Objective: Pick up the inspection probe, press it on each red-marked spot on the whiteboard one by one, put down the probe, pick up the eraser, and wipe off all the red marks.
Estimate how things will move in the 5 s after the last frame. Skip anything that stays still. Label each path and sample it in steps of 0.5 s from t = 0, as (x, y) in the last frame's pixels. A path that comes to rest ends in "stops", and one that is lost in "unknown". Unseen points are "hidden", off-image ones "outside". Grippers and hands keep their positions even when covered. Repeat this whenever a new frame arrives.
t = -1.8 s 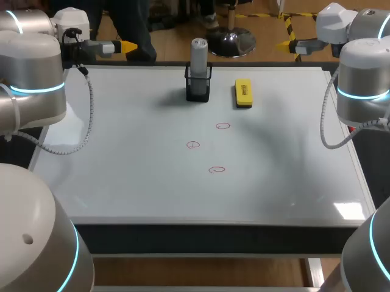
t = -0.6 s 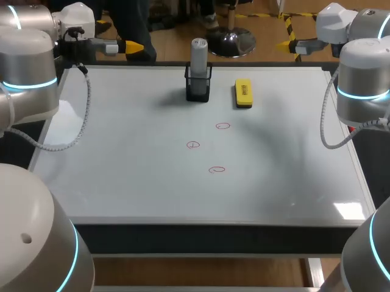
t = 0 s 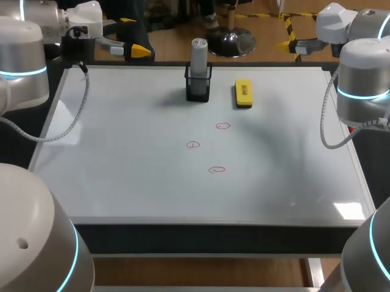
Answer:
gray cylindrical inspection probe: (199, 67) (199, 67) (199, 67) (199, 67) (199, 67) (199, 67) (199, 67) (199, 64) (199, 57) (196, 42) (181, 36)
robot's left gripper: (143, 35) (156, 39) (171, 43) (186, 47) (196, 51) (204, 51) (207, 53) (206, 54) (207, 46) (207, 28) (206, 15)

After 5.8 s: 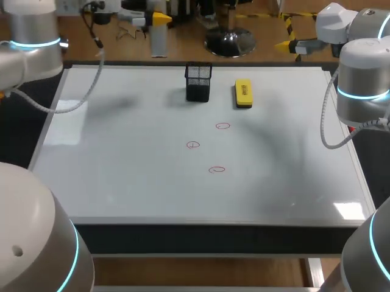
gray cylindrical inspection probe: (158, 26) (128, 29) (115, 36) (112, 38) stops
robot's left gripper: (164, 9) (132, 12) (120, 23) stops
robot's right gripper: (295, 33) (295, 33) (295, 33) (295, 33) (286, 37) (273, 42) (267, 48) (264, 54) (262, 54) (261, 57) (252, 71)

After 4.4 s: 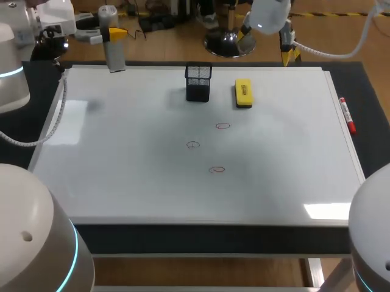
yellow whiteboard eraser: (244, 93) (244, 93) (244, 93) (244, 93) (244, 93) (244, 92) (256, 85) (282, 88) (299, 94) (309, 99) (319, 104)
robot's right gripper: (262, 54) (253, 69) (249, 83) (246, 89) (246, 92) (244, 94) (254, 85) (283, 88) (310, 99) (321, 105) (322, 105)

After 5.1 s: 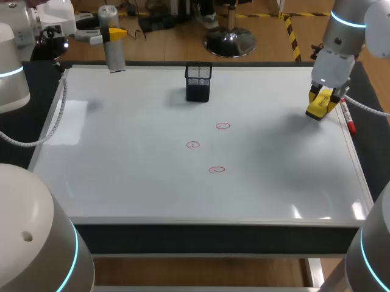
gray cylindrical inspection probe: (112, 38) (126, 47) (152, 63) (170, 88) (181, 104) (186, 111) (190, 116) (191, 119) (191, 120) (189, 117) (177, 113)
robot's left gripper: (117, 23) (132, 31) (160, 48) (177, 73) (188, 90) (193, 97) (198, 104) (199, 106) (199, 106) (199, 105) (187, 98)

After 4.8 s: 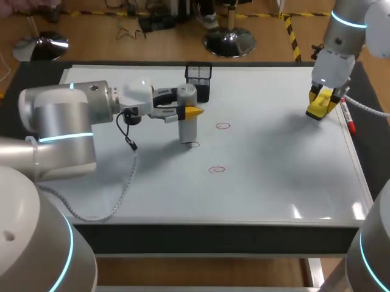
gray cylindrical inspection probe: (187, 114) (162, 112) (129, 120) (103, 129) (88, 134) stops
yellow whiteboard eraser: (321, 105) (321, 105) (321, 105) (321, 105) (321, 105) (315, 108) (280, 116) (240, 128) (212, 135) (186, 141) (184, 143)
robot's left gripper: (195, 100) (169, 98) (135, 105) (105, 113) (93, 118) stops
robot's right gripper: (322, 105) (322, 105) (322, 105) (322, 105) (322, 105) (317, 109) (281, 117) (240, 129) (205, 139) (187, 140) (183, 143)

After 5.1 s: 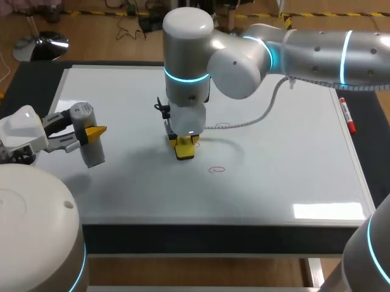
gray cylindrical inspection probe: (87, 134) (87, 134) (87, 134) (87, 134) (87, 134) (87, 134) (87, 134) (91, 132) (114, 118) (152, 107) (190, 96)
yellow whiteboard eraser: (184, 143) (193, 140) (207, 138) (224, 124) (260, 116) (301, 118) (314, 121) stops
robot's left gripper: (92, 118) (92, 118) (92, 118) (92, 118) (92, 118) (92, 118) (92, 118) (92, 118) (118, 100) (161, 87) (200, 76)
robot's right gripper: (184, 143) (194, 141) (207, 139) (223, 123) (261, 116) (304, 119) (315, 122) stops

